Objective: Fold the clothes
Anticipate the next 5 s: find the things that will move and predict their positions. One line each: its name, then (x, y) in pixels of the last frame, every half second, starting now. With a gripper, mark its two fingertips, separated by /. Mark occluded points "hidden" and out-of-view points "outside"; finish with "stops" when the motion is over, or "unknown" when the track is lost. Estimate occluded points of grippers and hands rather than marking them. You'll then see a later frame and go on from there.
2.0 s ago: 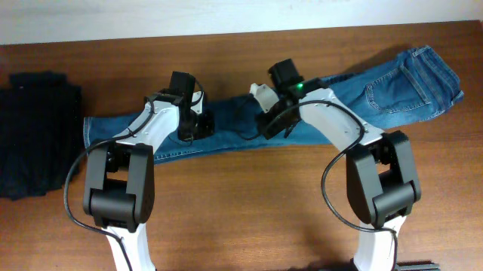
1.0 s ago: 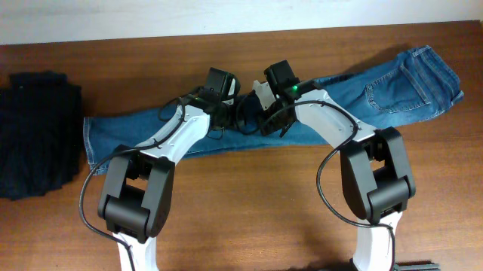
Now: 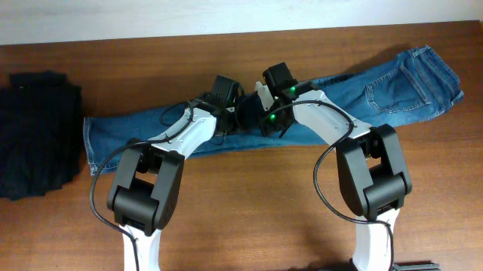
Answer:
blue jeans: (276, 118) (275, 118) (272, 117) (273, 117) (274, 117) (290, 116) (304, 118) (310, 120) (311, 120) (311, 120) (292, 122)
robot's left gripper: (238, 124)/(238, 124) (231, 125)/(231, 125) (202, 126)/(202, 126) (186, 126)/(186, 126) (173, 127)/(176, 126) (140, 124)/(163, 116) (110, 129)/(143, 116) (127, 137)/(157, 128) (129, 140)/(159, 132) (148, 135)/(150, 135) (137, 129)/(139, 129)
robot's right gripper: (265, 126)/(265, 126) (285, 121)/(285, 121) (320, 111)/(322, 111) (369, 105)/(369, 105) (384, 97)/(384, 98) (375, 92)/(395, 98) (423, 104)/(442, 114) (414, 100)/(434, 109) (413, 100)/(433, 109) (413, 100)/(432, 108) (391, 86)/(420, 95)

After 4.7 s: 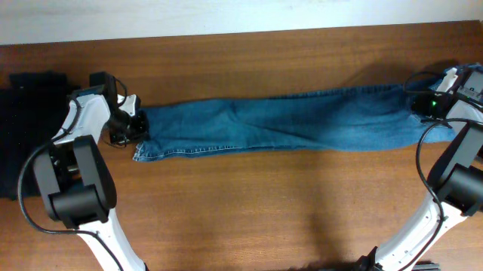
blue jeans: (312, 120) (280, 123) (248, 125) (247, 123) (258, 120) (265, 120) (271, 119) (272, 119) (272, 119) (270, 120) (267, 120)
robot's left gripper: (147, 138)/(149, 137) (123, 126)/(125, 125) (55, 133)/(58, 132) (33, 114)/(36, 113) (123, 79)/(127, 78) (191, 85)/(194, 85) (229, 119)/(232, 120) (229, 119)/(254, 125) (228, 119)/(237, 120) (240, 122)/(246, 122) (242, 134)/(248, 134)
robot's right gripper: (412, 100)/(431, 108) (382, 74)/(414, 83) (365, 83)/(396, 96) (387, 103)/(418, 121) (394, 124)/(425, 144) (389, 135)/(420, 156) (386, 138)/(416, 159) (384, 137)/(413, 158) (382, 134)/(410, 155) (353, 126)/(382, 140) (341, 124)/(371, 133)

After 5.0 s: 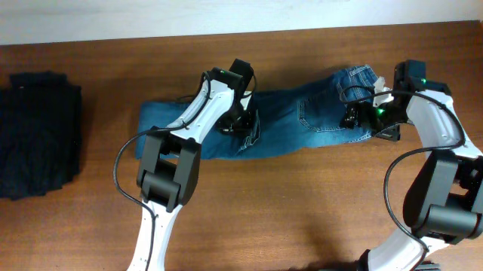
blue jeans: (267, 120) (266, 121) (266, 121) (266, 121) (266, 121) (266, 121) (238, 122) (195, 110) (220, 108) (237, 105) (248, 105)
robot's left gripper: (242, 134)/(248, 134) (205, 98)/(235, 96) (145, 106)/(177, 107) (136, 127)/(167, 127) (143, 138)/(173, 138) (160, 140)/(162, 140) (120, 127)/(123, 126) (91, 99)/(95, 98) (144, 79)/(148, 78) (187, 63)/(191, 61) (228, 70)/(231, 69)

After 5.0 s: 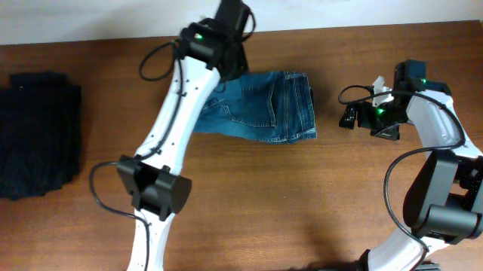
blue jeans: (248, 105) (246, 105) (258, 106) (264, 107) (263, 107) (263, 107) (265, 107) (267, 108) (271, 109) (276, 111) (277, 111)
robot's left gripper: (228, 70)/(231, 69) (260, 83)/(263, 83) (281, 96)/(284, 96) (277, 97)/(281, 96) (276, 97)/(280, 96) (276, 91)/(279, 91) (288, 97)/(292, 98) (291, 98)/(294, 98) (299, 99)/(302, 100) (305, 110)/(309, 111) (308, 110)/(340, 116)
robot's right gripper: (341, 124)/(370, 132) (341, 124)/(370, 132) (340, 123)/(369, 131) (338, 120)/(338, 120) (312, 119)/(312, 119) (313, 125)/(313, 125) (313, 125)/(313, 125) (316, 127)/(317, 127) (333, 122)/(333, 122) (347, 124)/(348, 124) (361, 126)/(361, 127)

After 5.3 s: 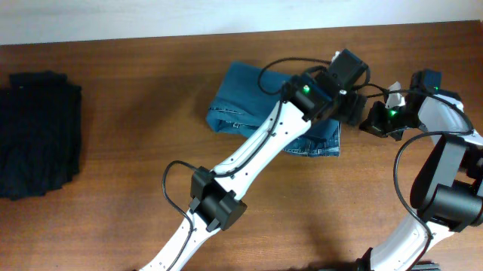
robot's left gripper: (322, 95)/(357, 107) (234, 75)/(270, 83) (224, 79)/(244, 81) (242, 92)/(247, 92) (241, 111)/(241, 111) (236, 106)/(236, 106) (243, 59)/(243, 59) (245, 79)/(245, 79) (237, 76)/(242, 77) (218, 76)/(229, 79) (223, 110)/(231, 112)
robot's right gripper: (361, 127)/(361, 127) (359, 109)/(361, 109) (292, 100)/(309, 94) (310, 109)/(311, 109) (312, 123)/(312, 123) (315, 120)/(315, 120) (323, 86)/(324, 86) (329, 97)/(329, 97) (330, 102)/(331, 102) (340, 104)/(341, 104) (326, 134)/(326, 134)

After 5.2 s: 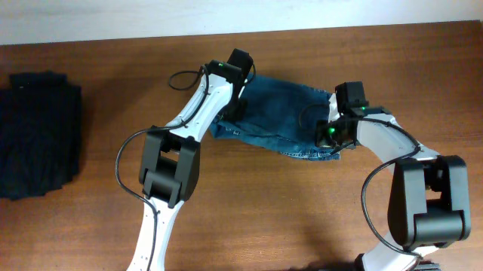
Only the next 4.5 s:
blue jeans: (275, 117) (274, 117) (275, 120) (275, 120) (275, 120) (272, 119) (269, 120) (265, 120) (262, 120) (260, 120)
robot's left gripper: (223, 116)/(231, 118) (222, 116)/(231, 119) (224, 71)/(252, 79) (217, 95)/(250, 103) (211, 91)/(244, 99) (213, 92)/(245, 99) (220, 102)/(251, 108) (221, 107)/(251, 112) (219, 105)/(249, 110) (213, 95)/(245, 101)
robot's right gripper: (322, 141)/(323, 141) (313, 138)/(333, 141) (315, 115)/(346, 122) (340, 114)/(368, 126) (323, 118)/(345, 127) (315, 115)/(331, 123) (310, 121)/(323, 128) (305, 123)/(317, 130) (296, 124)/(300, 126) (300, 126)/(301, 127)

